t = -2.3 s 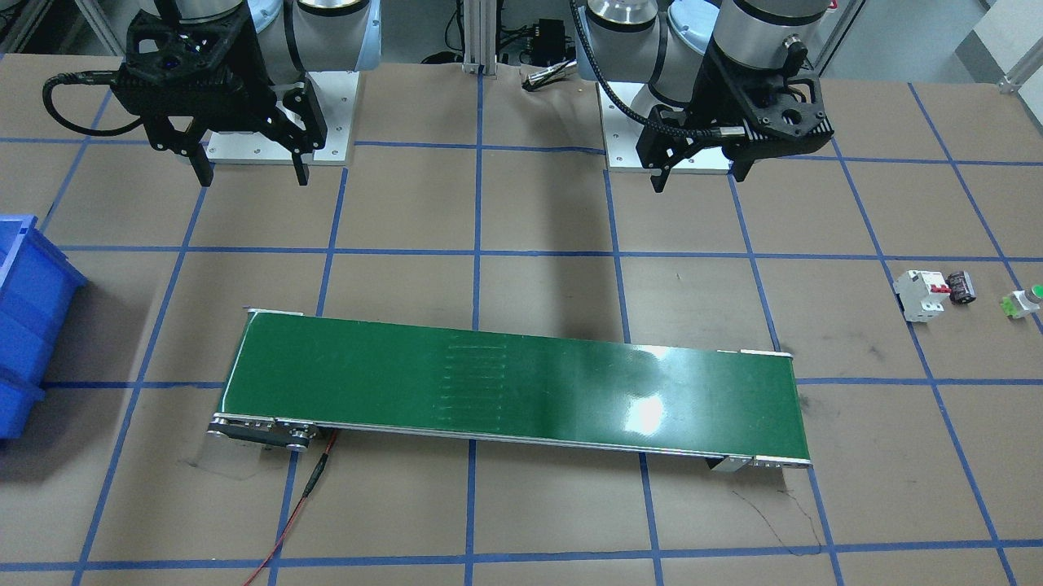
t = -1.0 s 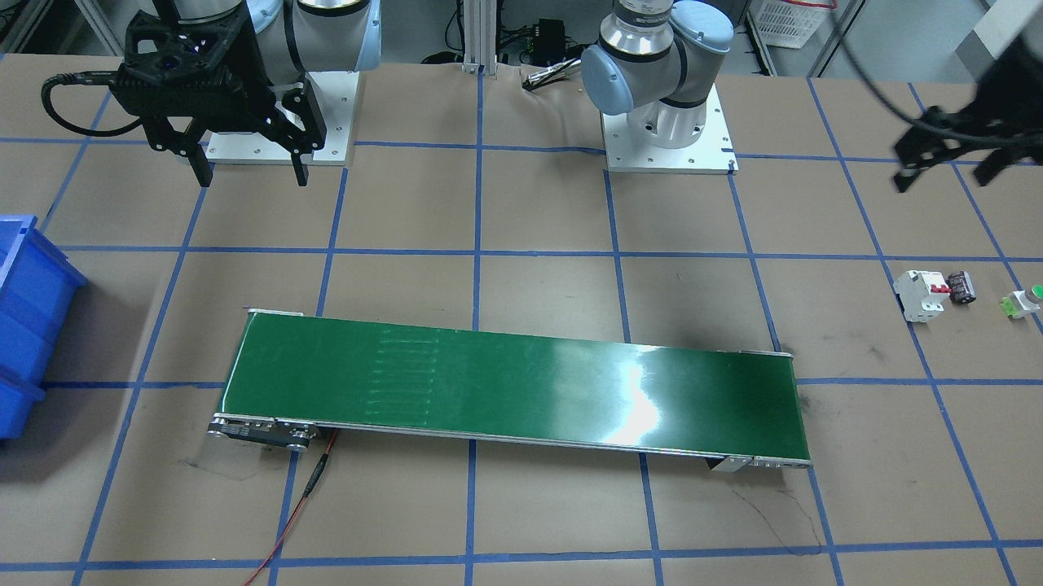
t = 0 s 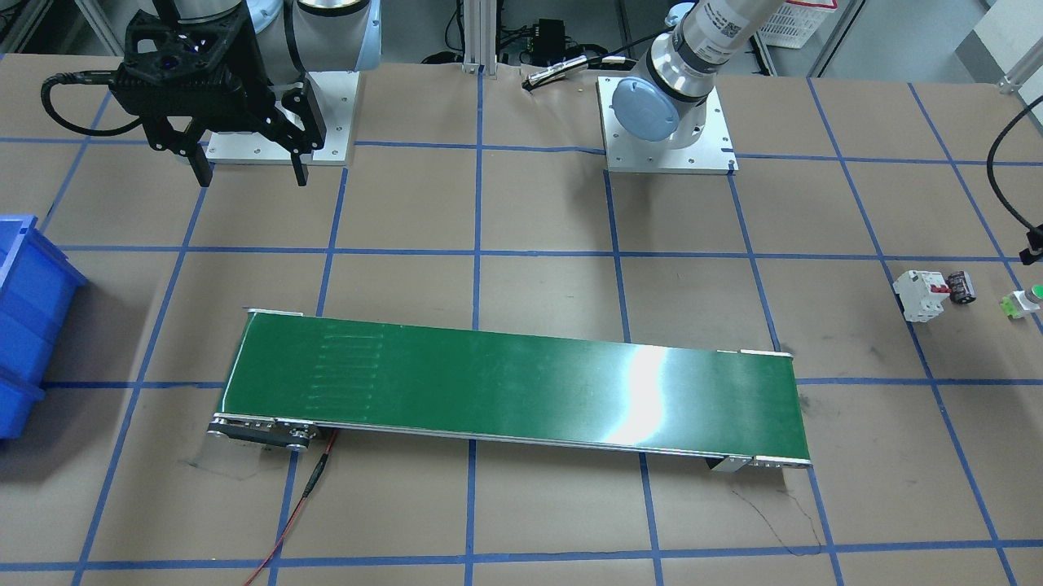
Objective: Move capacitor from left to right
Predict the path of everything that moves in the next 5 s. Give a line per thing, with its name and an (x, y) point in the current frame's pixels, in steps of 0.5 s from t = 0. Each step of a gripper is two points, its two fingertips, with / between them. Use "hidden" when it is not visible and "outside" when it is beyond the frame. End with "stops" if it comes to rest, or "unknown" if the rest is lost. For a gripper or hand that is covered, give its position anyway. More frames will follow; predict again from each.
dark cylindrical capacitor: (962, 288) (962, 288) (962, 288) (962, 288) (962, 286) (963, 284) (947, 284) (928, 284) (891, 302) (831, 341) (772, 380)
robot's left gripper: outside/(1023, 270) outside/(1002, 299) (1002, 293)/(954, 285) (989, 294)/(945, 285) (974, 295)/(945, 289) (967, 293)/(951, 290) (1010, 265)/(992, 262) (1021, 251)/(1000, 252) (892, 303)/(867, 304) (792, 371)/(769, 367) (772, 403)/(750, 397)

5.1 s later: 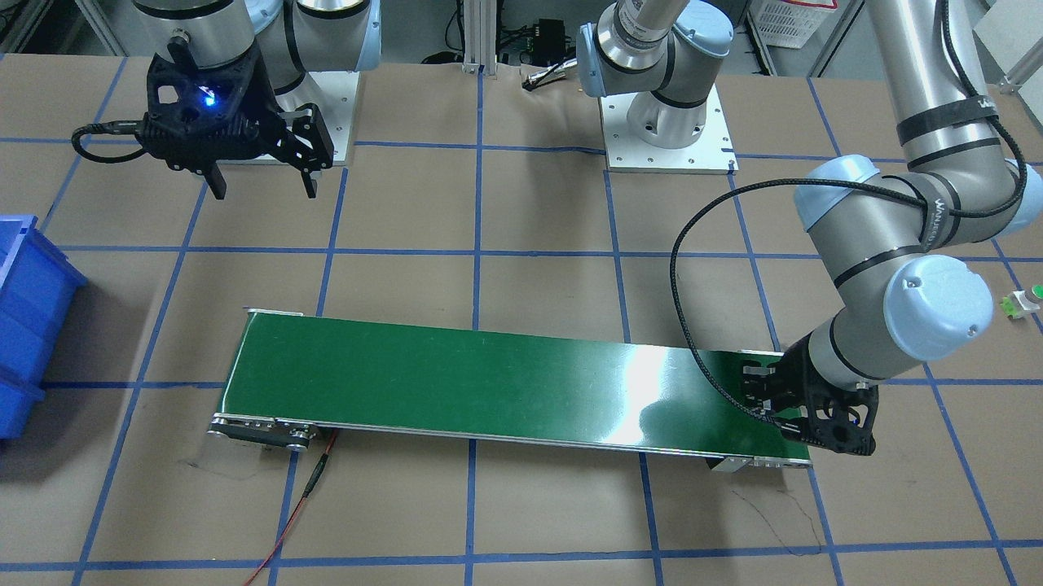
dark cylindrical capacitor: (758, 389) (758, 392) (753, 394) (739, 395) (709, 393) (678, 391) (647, 388) (616, 386) (587, 383) (557, 381) (526, 379)
robot's left gripper: (771, 404)/(749, 398) (771, 399)/(748, 397) (767, 399)/(745, 397) (771, 399)/(731, 397) (778, 344)/(712, 344) (760, 233)/(685, 231) (757, 219)/(681, 217) stops
robot's right gripper: (309, 193)/(227, 194) (316, 173)/(240, 173) (323, 263)/(249, 264) (326, 330)/(256, 332) (316, 336)/(251, 336) (335, 352)/(276, 354) (338, 355)/(283, 358) stops

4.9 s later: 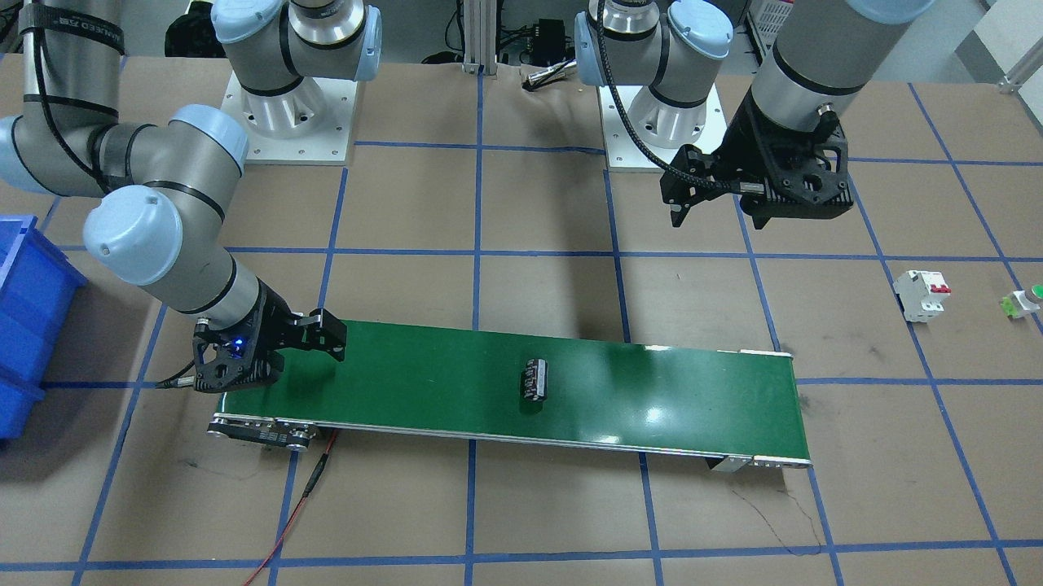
dark cylindrical capacitor: (535, 379) (503, 377) (471, 374) (441, 371) (411, 369) (378, 366) (347, 364) (319, 363) (296, 361) (132, 344) (5, 330)
robot's right gripper: (341, 352)/(286, 362) (341, 353)/(286, 362) (341, 354)/(286, 363) (341, 355)/(286, 362) (342, 356)/(288, 364) (343, 357)/(289, 362) (346, 359)/(294, 361) (340, 360)/(293, 361) (300, 357)/(279, 357) (180, 354)/(155, 354) outside

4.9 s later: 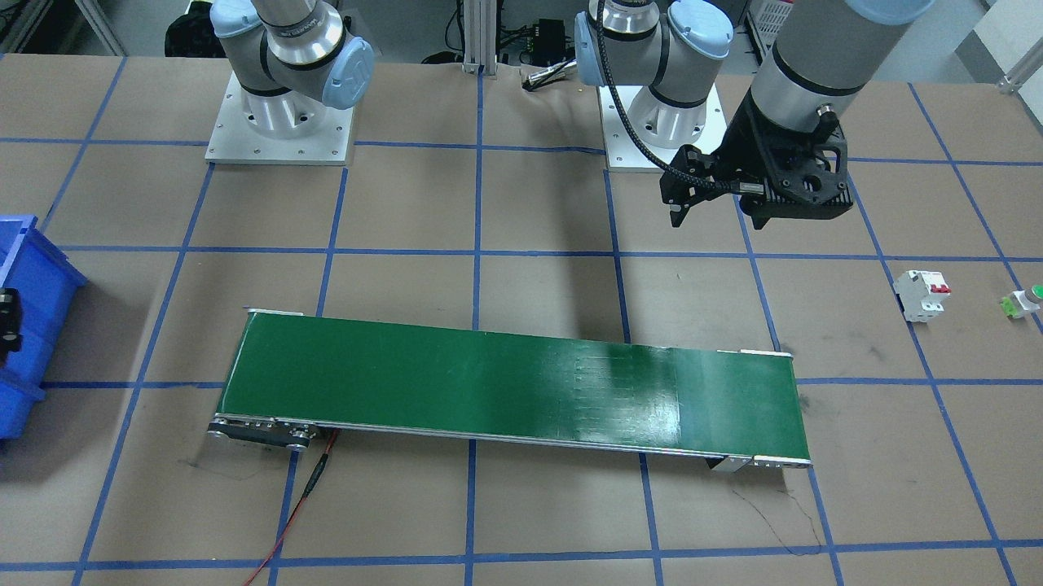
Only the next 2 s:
robot's right gripper: (29, 344)/outside outside outside (5, 273)/outside (127, 239)/(42, 257)

